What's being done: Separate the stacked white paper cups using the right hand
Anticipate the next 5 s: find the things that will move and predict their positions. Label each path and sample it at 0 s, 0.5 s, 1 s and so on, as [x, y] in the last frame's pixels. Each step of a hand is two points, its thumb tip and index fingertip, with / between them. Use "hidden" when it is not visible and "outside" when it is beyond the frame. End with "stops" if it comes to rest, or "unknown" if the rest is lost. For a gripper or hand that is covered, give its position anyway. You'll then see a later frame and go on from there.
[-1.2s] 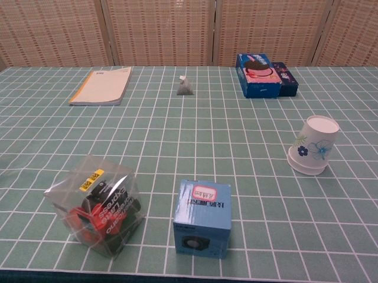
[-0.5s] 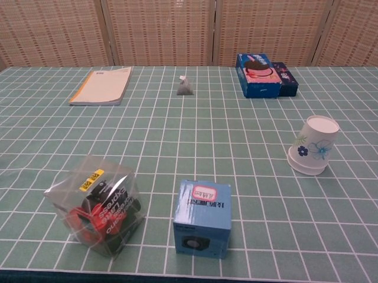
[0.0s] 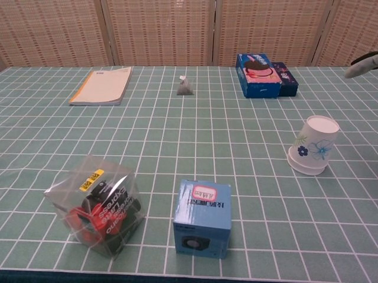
white paper cup with blue flowers: [314, 143] [314, 143] [314, 143] [314, 143] [314, 143] [311, 137] [315, 125] [320, 121] [330, 106] [355, 93] [375, 111]
white paper cup with green leaves: [312, 147] [312, 147] [312, 147] [312, 147] [312, 147] [309, 142] [312, 130] [307, 138] [302, 146] stops
right robot hand: [377, 123]/[346, 75] [361, 131]/[325, 86] [350, 137]/[317, 96] [342, 141]/[312, 105] [331, 140]/[310, 115] [327, 133]/[308, 111] [332, 120]/[313, 97] [337, 115]/[317, 93] [348, 101]/[327, 76] [372, 88]/[356, 61] [377, 106]/[375, 81]

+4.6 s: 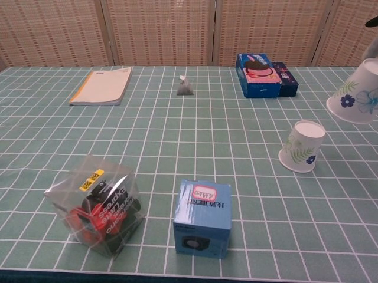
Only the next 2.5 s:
white paper cup with blue flowers: [361, 92] [377, 116] [363, 134] [353, 144] stops
right robot hand: [377, 87]/[364, 60] [377, 110]/[377, 86] [373, 129]/[362, 107] [373, 137]/[352, 109] [377, 132]/[351, 92] outside

